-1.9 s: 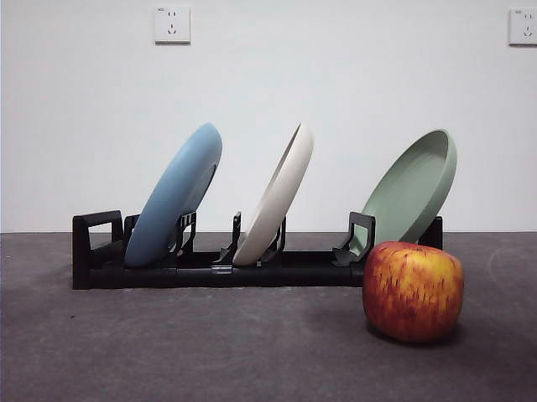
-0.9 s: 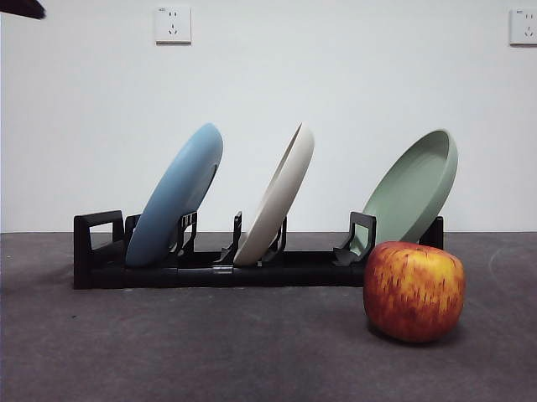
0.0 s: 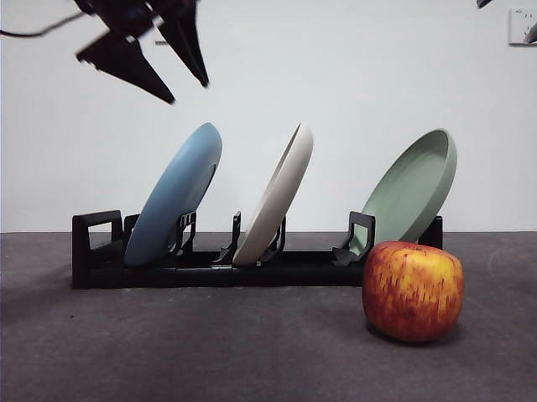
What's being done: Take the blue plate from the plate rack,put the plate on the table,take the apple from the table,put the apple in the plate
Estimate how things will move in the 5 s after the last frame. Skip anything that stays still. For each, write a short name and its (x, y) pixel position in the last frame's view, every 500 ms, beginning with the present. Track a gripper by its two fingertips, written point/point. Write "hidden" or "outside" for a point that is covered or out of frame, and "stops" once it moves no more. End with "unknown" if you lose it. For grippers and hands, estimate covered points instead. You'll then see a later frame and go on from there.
blue plate: (175, 195) (175, 193) (176, 79) (135, 43) (163, 198) (225, 325) stops
red and yellow apple: (414, 291) (414, 291) (414, 291) (414, 291) (414, 291) (414, 291) (414, 291) (414, 288) (397, 230) (222, 165) (220, 242)
left gripper: (173, 102)/(207, 85) (190, 139)/(217, 136) (193, 27)/(216, 28) outside (224, 168)/(232, 178) (272, 348)/(277, 363) outside outside outside outside outside
right gripper: (478, 8)/(524, 42) (479, 9)/(526, 42) (495, 24)/(535, 61) (501, 31)/(535, 70) (503, 33)/(535, 73) (501, 34)/(535, 73) (407, 52)/(488, 106) (364, 273)/(464, 281) (356, 224)/(446, 226) (178, 162)/(271, 172) (174, 223)/(273, 227)

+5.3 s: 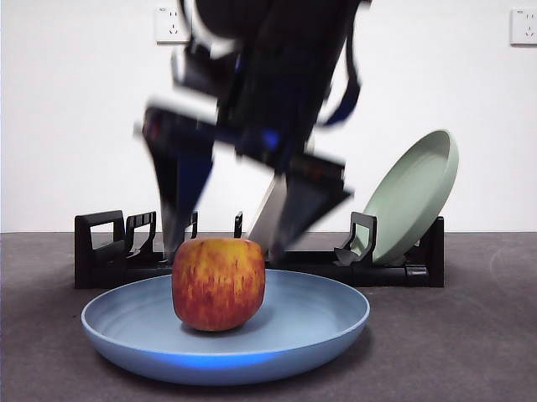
left gripper: outside outside outside (125, 105)/(129, 98) (134, 95)/(138, 86) outside outside outside outside outside outside
right gripper: (171, 255)/(274, 257) (335, 5)/(340, 8) (372, 15)/(376, 21) (411, 131)/(415, 140) (412, 131)/(415, 140) (412, 131)/(415, 140) (412, 131)/(415, 140) (412, 131)/(415, 140) (473, 85)/(476, 94) outside outside

